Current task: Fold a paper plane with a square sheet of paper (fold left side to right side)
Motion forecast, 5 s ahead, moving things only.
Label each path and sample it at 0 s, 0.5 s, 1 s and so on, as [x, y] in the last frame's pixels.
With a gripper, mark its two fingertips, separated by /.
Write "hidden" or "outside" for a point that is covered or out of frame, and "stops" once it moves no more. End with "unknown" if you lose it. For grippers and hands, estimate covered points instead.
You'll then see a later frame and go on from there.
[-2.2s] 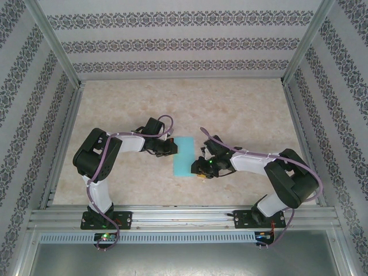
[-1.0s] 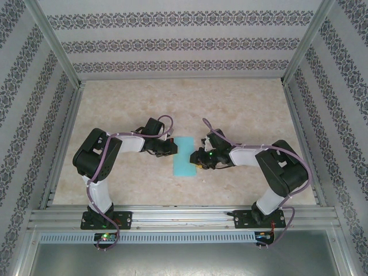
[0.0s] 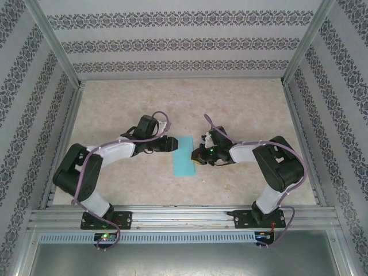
robot's left gripper: [173, 146]/[179, 146] [183, 164]/[191, 173] [188, 165]/[196, 177] [189, 166]/[192, 171] [191, 169]/[191, 169] [188, 165]/[188, 165] [187, 165]/[187, 165] [184, 164]/[184, 164] [179, 164]/[179, 164] [177, 164]/[177, 164] [176, 163]/[176, 163]
robot's right gripper: [190, 159]/[191, 159] [192, 158]/[192, 158] [192, 157]/[192, 158] [192, 157]/[193, 158] [192, 153]/[195, 156] [204, 153]/[207, 155] [195, 171]/[195, 171] [193, 173]/[194, 173] stops

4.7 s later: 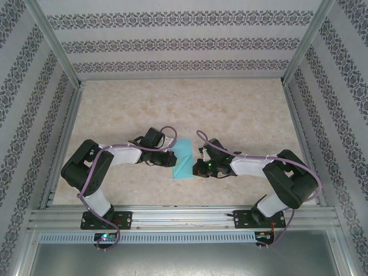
robot's left gripper: [176, 163]/[176, 163] [176, 163]/[176, 163] [176, 163]/[176, 163] [176, 163]/[176, 163] [176, 163]/[176, 163] [176, 162]/[176, 162] [176, 162]/[177, 162] [171, 152]/[173, 152] [177, 172]/[177, 172] stops
robot's right gripper: [193, 173]/[194, 173] [193, 173]/[194, 173] [193, 173]/[194, 173] [187, 163]/[187, 163] [180, 162]/[180, 163] [181, 164]/[182, 164] stops

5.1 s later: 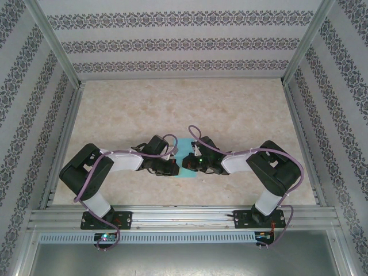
robot's right gripper: [182, 165]/[183, 165] [182, 165]/[183, 165] [182, 165]/[183, 165] [183, 165]/[183, 165] [188, 160]/[188, 160] [197, 153]/[198, 153] [188, 153]/[188, 153] [186, 161]/[187, 161] stops

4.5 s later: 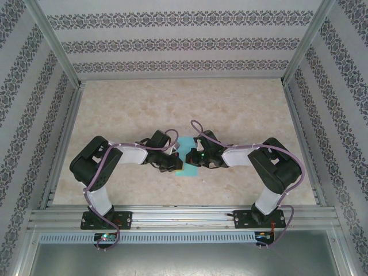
light blue folded paper: [186, 156] [187, 156] [188, 155] [189, 155] [189, 155] [189, 154] [189, 152] [189, 150] [191, 138] [195, 120] [194, 109]
robot's left gripper: [183, 169]/[183, 169] [184, 169]/[184, 169] [179, 174]/[179, 174] [173, 168]/[175, 168] [177, 159]/[182, 158] [182, 155]/[182, 155] [181, 152]/[181, 152] [179, 151]/[180, 151] [163, 139]/[172, 138] [160, 125]/[168, 125] [176, 124]/[179, 124]
robot's right gripper: [186, 161]/[187, 161] [187, 160]/[187, 160] [188, 161]/[188, 161] [187, 156]/[192, 158] [195, 151]/[204, 153] [194, 153]/[202, 156] [189, 150]/[195, 153] [187, 150]/[188, 151] [191, 141]/[191, 141] [197, 119]/[197, 119] [194, 116]/[194, 116]

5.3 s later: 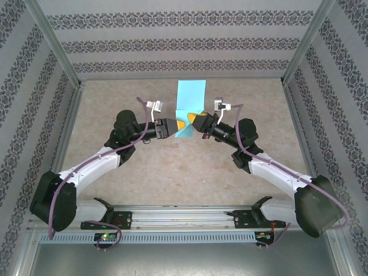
light blue folded paper: [190, 109] [190, 110] [190, 112] [186, 112] [173, 118] [164, 129] [161, 139] [163, 146] [168, 153] [169, 155] [170, 155]
robot's left gripper: [183, 125]/[185, 125] [184, 124]/[185, 124] [184, 125]/[185, 125] [181, 125]/[181, 125] [164, 136]/[164, 136] [153, 148]/[153, 148] [160, 155]/[160, 155] [165, 157]/[165, 157] [170, 164]/[175, 164] [179, 159]/[189, 159] [162, 148]/[169, 148]
robot's right gripper: [189, 115]/[189, 115] [189, 115]/[189, 114] [190, 116]/[192, 115] [208, 118]/[215, 117] [222, 137]/[240, 142] [230, 144]/[249, 150] [230, 144]/[250, 150] [231, 143]/[250, 149] [232, 142]/[251, 149] [227, 144]/[244, 150] [201, 150]/[208, 153]

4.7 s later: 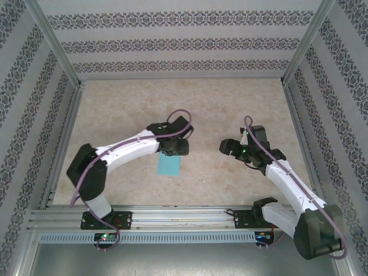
robot's left gripper: [175, 151]/[184, 151] [160, 147]/[164, 146] [159, 148]/[160, 148] [159, 151]/[161, 151] [159, 161]/[163, 160] [160, 163]/[163, 162] [161, 164]/[164, 162] [163, 162]/[166, 161] [164, 160]/[168, 158] stops
robot's right gripper: [222, 147]/[234, 152] [190, 155]/[193, 157] [177, 155]/[177, 155] [178, 159]/[179, 159] stops

